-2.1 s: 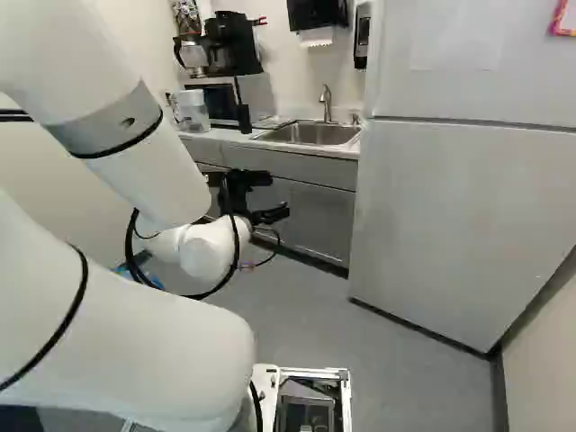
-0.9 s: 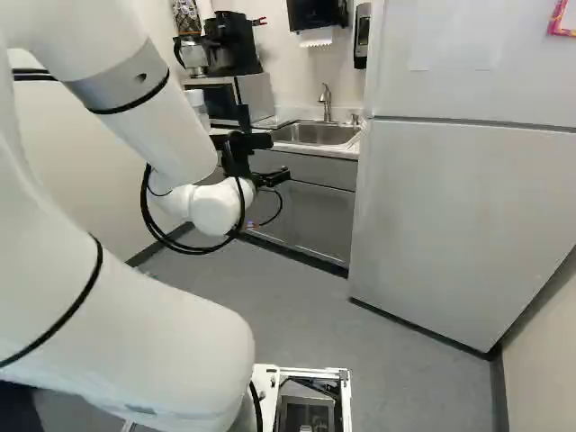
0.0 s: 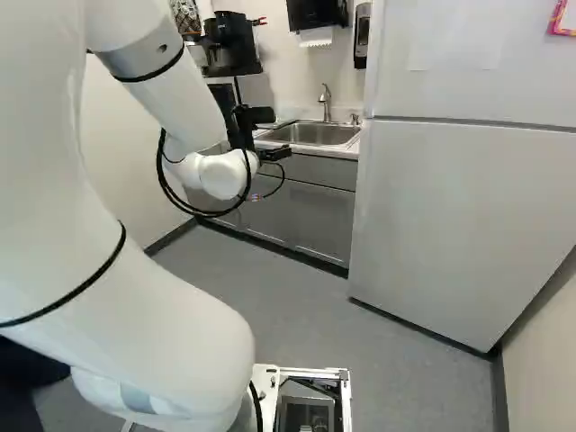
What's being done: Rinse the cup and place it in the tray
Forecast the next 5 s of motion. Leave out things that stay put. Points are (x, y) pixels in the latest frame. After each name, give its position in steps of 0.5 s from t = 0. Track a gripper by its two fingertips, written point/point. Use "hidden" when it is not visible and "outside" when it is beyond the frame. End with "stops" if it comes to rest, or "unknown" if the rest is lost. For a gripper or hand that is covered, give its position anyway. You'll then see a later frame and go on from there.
black robot gripper: (244, 148)/(290, 150) (247, 135)/(291, 138) (249, 123)/(292, 126) (251, 111)/(292, 112) (254, 103)/(293, 104) (255, 94)/(293, 95) (255, 84)/(293, 85) stops

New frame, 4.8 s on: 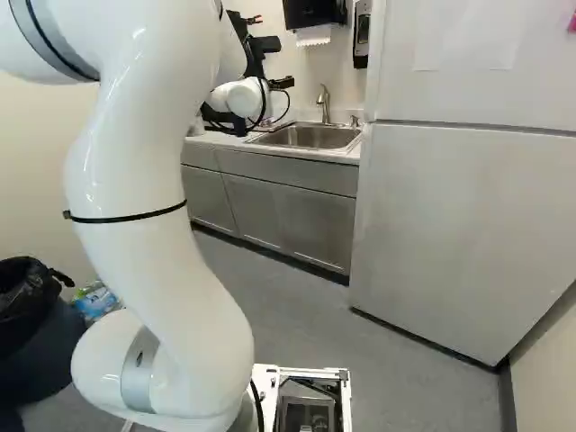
dark blue cup: (239, 123) (234, 125) (229, 128) (223, 131) (217, 134) (211, 137) (206, 140) (201, 143) stops

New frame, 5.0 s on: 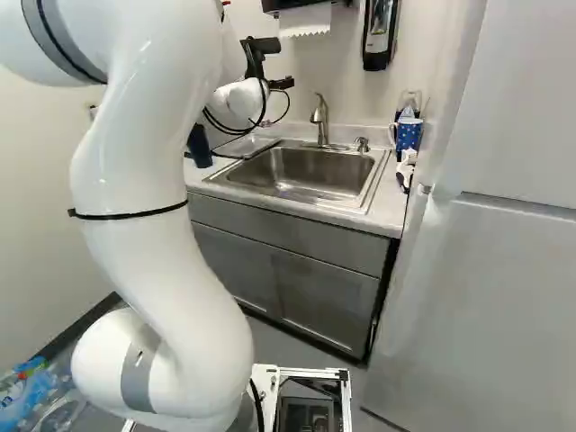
black robot gripper: (256, 80)/(293, 82) (259, 82)/(295, 84) (262, 84)/(297, 85) (266, 89)/(299, 93) (270, 94)/(301, 100) (276, 97)/(306, 104) (279, 97)/(308, 104) (282, 97)/(311, 103) (285, 95)/(315, 101) (289, 93)/(319, 99) (292, 93)/(321, 99)

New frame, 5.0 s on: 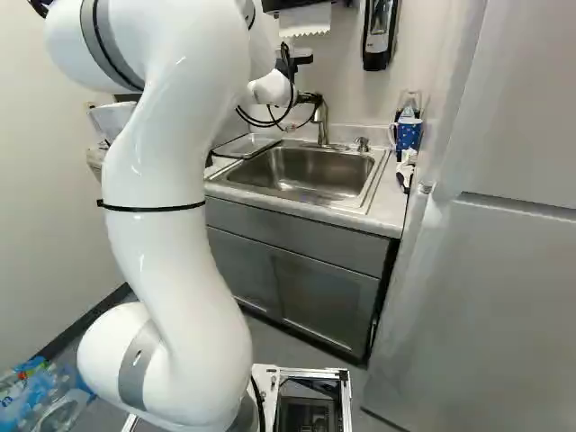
black robot gripper: (292, 93)/(321, 99) (293, 90)/(322, 96) (293, 85)/(322, 91) (294, 82)/(322, 87) (296, 82)/(324, 87) (297, 82)/(324, 87) (285, 86)/(315, 92) (272, 89)/(306, 96) (260, 93)/(297, 100) (258, 111)/(299, 118) (256, 130)/(301, 135)

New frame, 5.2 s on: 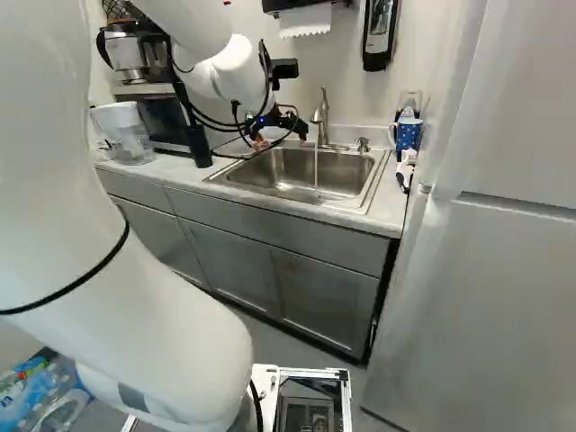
black robot gripper: (255, 138)/(302, 142) (262, 144)/(311, 146) (262, 144)/(311, 146) (258, 144)/(307, 146) (244, 145)/(293, 147) (231, 146)/(279, 146) (217, 147)/(265, 146) (202, 148)/(249, 147) (188, 148)/(236, 147) (178, 148)/(226, 146) (179, 152)/(225, 149)

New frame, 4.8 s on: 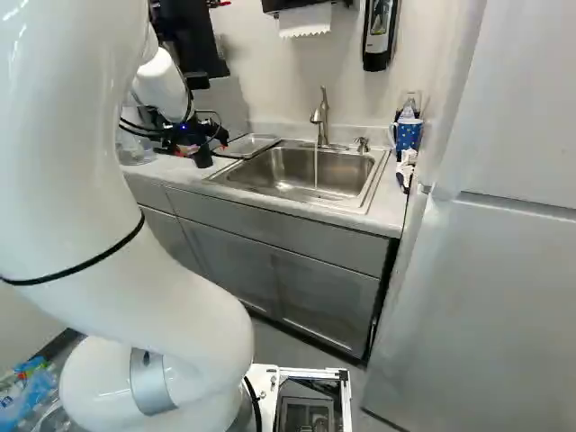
dark blue cup: (199, 146) (199, 146) (199, 146) (199, 146) (199, 146) (199, 146) (199, 146) (199, 146) (201, 143) (207, 135) (213, 127)
black robot gripper: (177, 150)/(224, 148) (181, 154)/(226, 150) (183, 149)/(226, 147) (184, 144)/(225, 142) (183, 139)/(224, 138) (183, 140)/(223, 140) (182, 139)/(222, 139) (185, 138)/(217, 138) (191, 135)/(212, 135) (196, 127)/(217, 127) (201, 119)/(223, 119)

